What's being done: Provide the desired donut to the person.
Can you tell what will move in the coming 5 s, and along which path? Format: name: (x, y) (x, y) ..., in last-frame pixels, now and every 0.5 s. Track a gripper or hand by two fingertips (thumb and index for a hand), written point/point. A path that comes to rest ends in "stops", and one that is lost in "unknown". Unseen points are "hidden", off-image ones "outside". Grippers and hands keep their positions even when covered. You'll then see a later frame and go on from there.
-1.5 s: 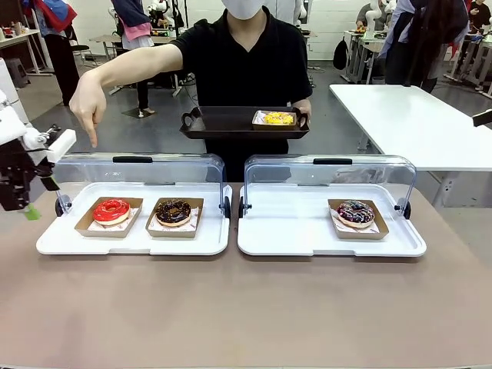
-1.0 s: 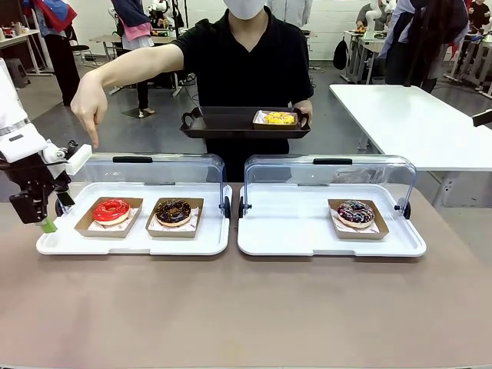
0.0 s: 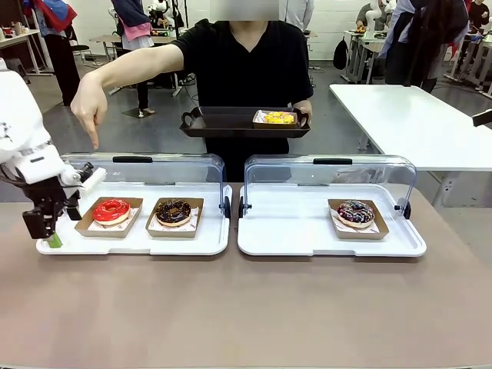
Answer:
red glazed donut in paper box: (110, 216) (110, 216) (110, 216) (110, 216) (110, 216) (110, 216) (108, 216) (107, 217) (96, 221) (65, 209) (54, 174)
hand on the left: (98, 126)/(97, 148) (98, 127)/(97, 149) (98, 127)/(97, 150) (98, 128)/(98, 151) (98, 128)/(97, 151) (98, 128)/(98, 152) (98, 127)/(98, 150) (98, 127)/(98, 150) (103, 122)/(98, 138) (154, 117)/(154, 127) (178, 116)/(177, 126)
robot's left gripper: (56, 247)/(76, 222) (68, 249)/(84, 224) (71, 247)/(86, 223) (73, 246)/(88, 223) (74, 248)/(89, 225) (84, 240)/(84, 240) (84, 240)/(85, 240) (84, 239)/(84, 239) (74, 238)/(74, 237) (28, 231)/(29, 230) outside

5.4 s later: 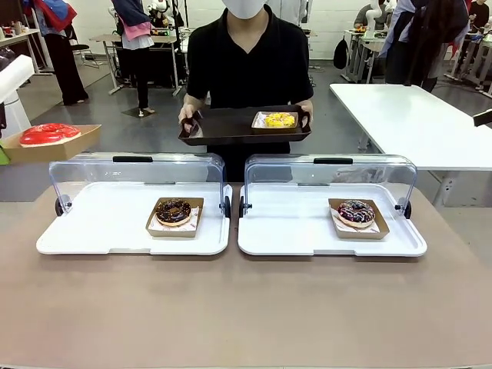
red glazed donut in paper box: (49, 142) (49, 144) (49, 144) (49, 143) (95, 136) (141, 128) (188, 121) (189, 125) (190, 130) (189, 135) (186, 136)
yellow glazed donut in paper box: (276, 121) (274, 122) (272, 125) (271, 141) (271, 141) (271, 140) (271, 140) (270, 140) (269, 139) stops
black serving tray with handles: (244, 125) (242, 125) (235, 128) (231, 141) (231, 141) (231, 140) (231, 140) (230, 140) stops
hand on the left: (190, 116)/(187, 127) (184, 116)/(180, 126) (169, 118)/(164, 128) (161, 128)/(156, 140) (162, 127)/(156, 140) (162, 127)/(157, 139) (162, 127)/(157, 139) (161, 127)/(156, 139) (159, 127)/(155, 138) stops
hand on the right: (304, 109)/(306, 122) (303, 110)/(305, 124) (307, 112)/(305, 127) (311, 125)/(307, 142) (310, 123)/(307, 141) (310, 121)/(307, 141) (310, 119)/(307, 140) (308, 118)/(306, 140) (307, 118)/(305, 140) (305, 116)/(304, 140) (303, 116)/(302, 140)
robot's left gripper: (3, 163)/(4, 163) (4, 164)/(4, 163) (4, 164)/(4, 163) (4, 164)/(4, 163) (12, 154)/(12, 154) (93, 118)/(93, 117) (159, 131)/(159, 131) (167, 134)/(167, 134) (169, 139)/(170, 138) (165, 142)/(175, 129) (163, 140)/(174, 127)

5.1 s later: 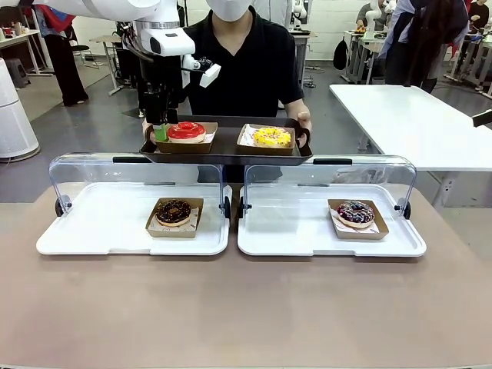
red glazed donut in paper box: (186, 136) (184, 136) (185, 135) (204, 127) (257, 116) (311, 114) (365, 112) (393, 119) (414, 131) (427, 139) (430, 140)
yellow glazed donut in paper box: (266, 139) (265, 139) (265, 138) (280, 129) (318, 114) (341, 105) (364, 96) (378, 102) (395, 113) (409, 120) (412, 122)
black serving tray with handles: (226, 140) (225, 140) (225, 139) (241, 132) (286, 119) (323, 113) (361, 107) (381, 113) (399, 124) (413, 132) (416, 133)
hand on the left: (156, 127)/(153, 138) (154, 127)/(151, 138) (155, 126)/(151, 137) (173, 117)/(170, 129) (224, 113)/(228, 125) (290, 115)/(293, 125) (356, 116)/(358, 125) (390, 125)/(393, 133) (415, 138)/(418, 145) (431, 148)/(432, 155) (433, 148)/(434, 155)
hand on the right: (303, 116)/(302, 140) (301, 117)/(300, 140) (300, 116)/(300, 139) (307, 111)/(310, 128) (327, 99)/(333, 106) (334, 93)/(339, 95) (341, 88)/(345, 84) (350, 95)/(357, 92) (365, 105)/(374, 106) (380, 113)/(389, 115) (382, 113)/(391, 116)
robot's left gripper: (162, 140)/(174, 126) (161, 140)/(174, 125) (137, 135)/(157, 119) (37, 172)/(75, 144) (6, 197)/(46, 165) (7, 198)/(48, 165) (8, 197)/(49, 165) outside/(24, 133) outside outside outside

